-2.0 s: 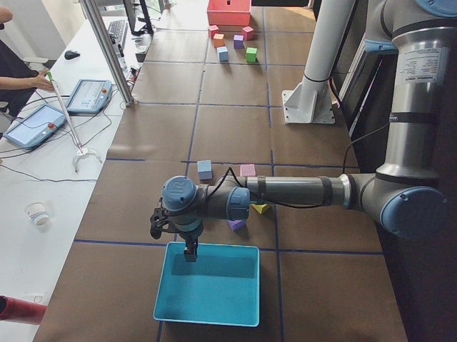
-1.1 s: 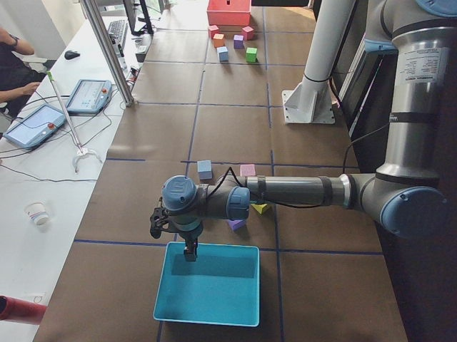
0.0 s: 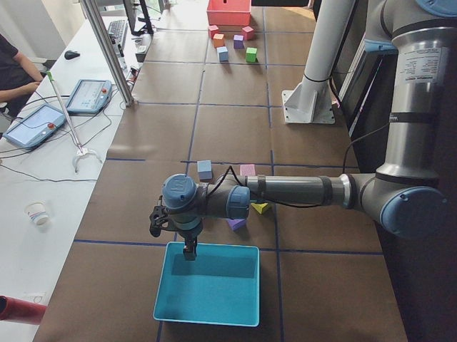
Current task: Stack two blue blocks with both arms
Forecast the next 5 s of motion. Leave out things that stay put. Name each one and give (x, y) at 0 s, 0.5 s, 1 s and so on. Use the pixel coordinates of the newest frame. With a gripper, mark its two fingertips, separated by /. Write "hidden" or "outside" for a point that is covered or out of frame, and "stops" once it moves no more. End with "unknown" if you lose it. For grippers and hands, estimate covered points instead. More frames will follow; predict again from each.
light blue block: (222, 54) (222, 54) (222, 54) (222, 54) (222, 54) (222, 54) (222, 54) (218, 55) (215, 56) (216, 70) (220, 93)
robot's left gripper: (195, 256)/(197, 230) (192, 252)/(195, 226) (190, 250)/(194, 224) (189, 247)/(193, 222) (189, 246)/(193, 221) stops
robot's right gripper: (225, 3)/outside (219, 2)/outside (216, 9)/(216, 4) (215, 24)/(215, 18) (217, 41)/(216, 35) (221, 51)/(219, 45) (224, 56)/(222, 49) (222, 54)/(221, 50) (215, 53)/(214, 49) (215, 76)/(216, 71) (221, 97)/(222, 91)

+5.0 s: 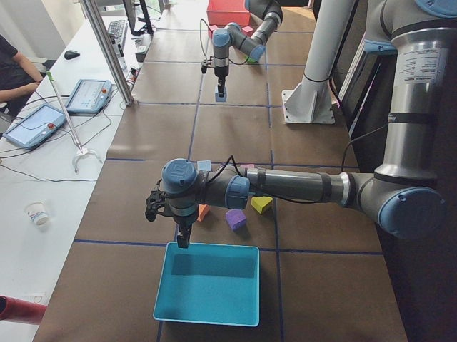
light blue block: (204, 170) (204, 170) (204, 170) (204, 170) (204, 170) (204, 170) (204, 170) (204, 169) (204, 168) (204, 153) (204, 127)
robot's left gripper: (187, 244)/(192, 219) (187, 243)/(192, 218) (187, 243)/(191, 217) (185, 233)/(190, 208) (191, 194)/(195, 173) (198, 166)/(201, 149) (204, 171)/(205, 156) (208, 176)/(208, 161) (209, 175)/(209, 164) (209, 166)/(210, 158) (207, 134)/(208, 127)
robot's right gripper: (221, 98)/(222, 92) (220, 102)/(221, 97) (218, 103)/(220, 94) (212, 92)/(215, 84) (209, 63)/(211, 55) (205, 35)/(204, 27) (205, 23)/(204, 15) (206, 22)/(205, 15) (206, 22)/(205, 14) (207, 20)/(205, 13) (208, 18)/(208, 10)

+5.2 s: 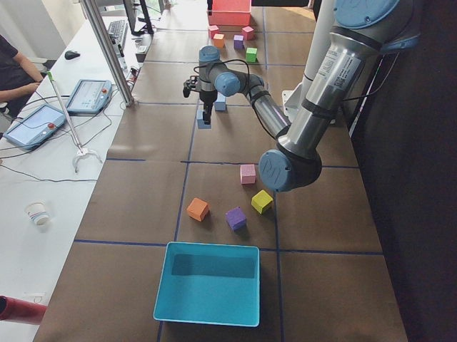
light blue block: (204, 119) (208, 109) (212, 100) (216, 90) (217, 90) (218, 91) (219, 92) (219, 93) (220, 94) hidden hidden
robot's left gripper: (207, 125)/(209, 118) (216, 104)/(218, 97) (217, 95)/(219, 88) (219, 93)/(220, 87) (221, 95)/(222, 89) (222, 95)/(223, 89) (222, 95)/(223, 89) (221, 97)/(224, 86) (219, 92)/(222, 81) (216, 93)/(218, 81) (198, 125)/(204, 111)
robot's right gripper: (209, 16)/(209, 9) (216, 10)/(216, 5) (222, 5)/(221, 0) (223, 5)/outside (222, 4)/outside (222, 4)/outside (222, 4)/outside (222, 4)/outside (222, 4)/outside (222, 4)/outside (226, 6)/(226, 1)

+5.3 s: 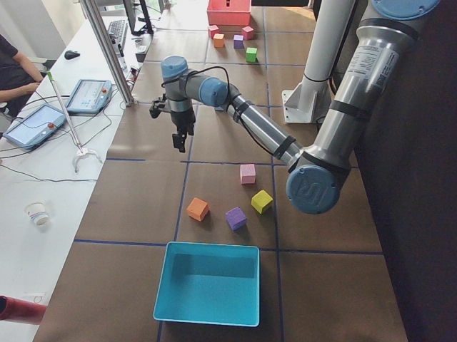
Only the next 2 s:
robot's left gripper: (182, 155)/(190, 139) (162, 225)/(170, 201) (181, 259)/(188, 233) (188, 257)/(194, 231) (195, 255)/(200, 229)

